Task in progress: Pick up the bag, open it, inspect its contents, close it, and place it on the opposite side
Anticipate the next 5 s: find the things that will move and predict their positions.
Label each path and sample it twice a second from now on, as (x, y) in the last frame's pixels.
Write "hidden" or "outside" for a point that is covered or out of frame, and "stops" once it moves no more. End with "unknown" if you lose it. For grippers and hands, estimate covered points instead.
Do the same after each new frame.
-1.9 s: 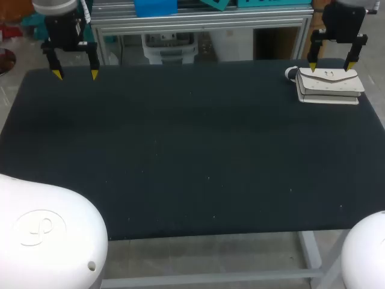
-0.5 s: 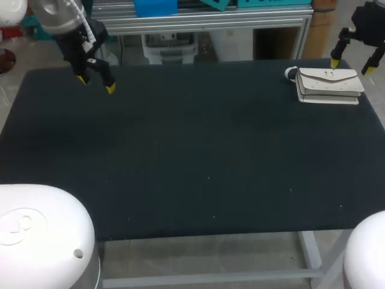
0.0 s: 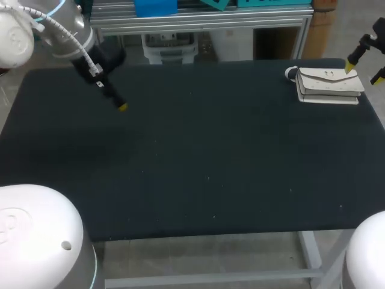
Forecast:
white handbag: (329, 85) (329, 85) (329, 85) (329, 85) (329, 85) (328, 85) (323, 86) (311, 88) (300, 92) (278, 104) (252, 117)
robot's left gripper: (116, 95) (125, 101) (133, 104) (137, 107) (144, 110) stops
robot's right gripper: (363, 76) (372, 80) (379, 82) (377, 87) (373, 86) (361, 81) (350, 81) (339, 84) (328, 85) (315, 86) (286, 100)

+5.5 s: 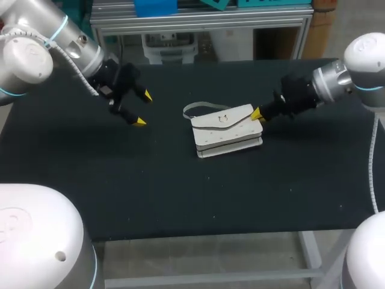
white handbag: (226, 130) (220, 131) (206, 137) (192, 142) stops
robot's left gripper: (144, 110) (144, 110) (144, 110) (144, 110) (144, 110) (144, 110) (144, 110) (144, 110) (150, 111) (155, 112) (159, 115)
robot's right gripper: (256, 118) (251, 121) (236, 129) (224, 134) (226, 134) (229, 126) (228, 124) (227, 122) (224, 133) (220, 142) (218, 148)

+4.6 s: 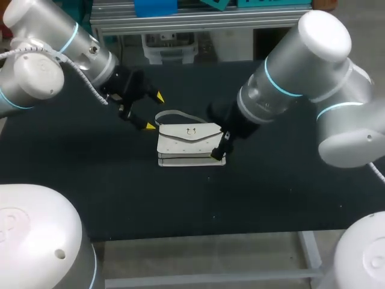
robot's left gripper: (155, 112) (160, 117) (169, 120) (173, 125) (176, 127) (175, 127) (178, 127) (181, 133) (181, 131) (179, 123) (172, 114)
robot's right gripper: (220, 142) (218, 151) (220, 153) (217, 148) (215, 144) (213, 145) (212, 148) stops

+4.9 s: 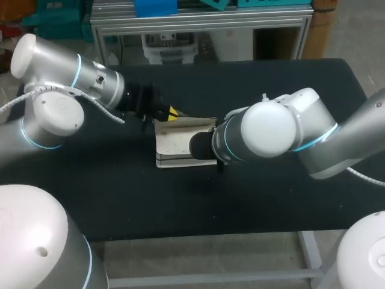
white handbag: (189, 141) (189, 142) (189, 142) (189, 141) (187, 140) (184, 137) (183, 130) (183, 129) (182, 126) (181, 122) (181, 122)
robot's left gripper: (173, 115) (174, 118) (177, 122) (180, 118) (180, 117) (179, 110) (175, 99) (174, 96) (175, 93) (174, 91) (172, 88)
robot's right gripper: (211, 148) (211, 148) (211, 148) (211, 148) (211, 148) (209, 143) (213, 136) (213, 130) (210, 120) (202, 115) (198, 123)

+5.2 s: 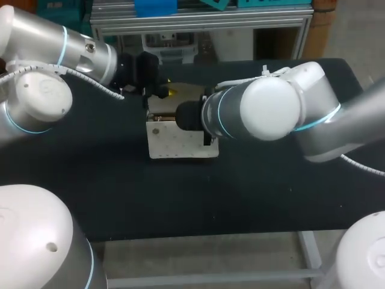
robot's left gripper: (172, 89) (173, 90) (172, 88) (173, 91) (171, 92) (171, 93) (171, 93) (171, 93) (172, 95) (175, 94) (175, 99)
robot's right gripper: (197, 116) (198, 114) (195, 120) (198, 125) (195, 123) (195, 124) (195, 124) (194, 123) (195, 116) (196, 114) (204, 127)

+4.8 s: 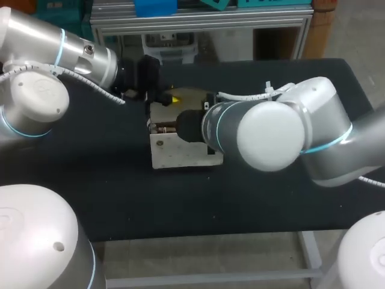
white handbag: (185, 131) (185, 129) (186, 130) (187, 132) (187, 134) (188, 136) (189, 137) (189, 137) (189, 138) stops
robot's left gripper: (176, 98) (177, 96) (180, 102) (180, 105) (180, 108) (183, 111) (183, 112) (185, 113) (186, 117) (184, 128) (183, 119)
robot's right gripper: (201, 121) (204, 137) (205, 146) (204, 148) (208, 157) (210, 156) (207, 151) stops

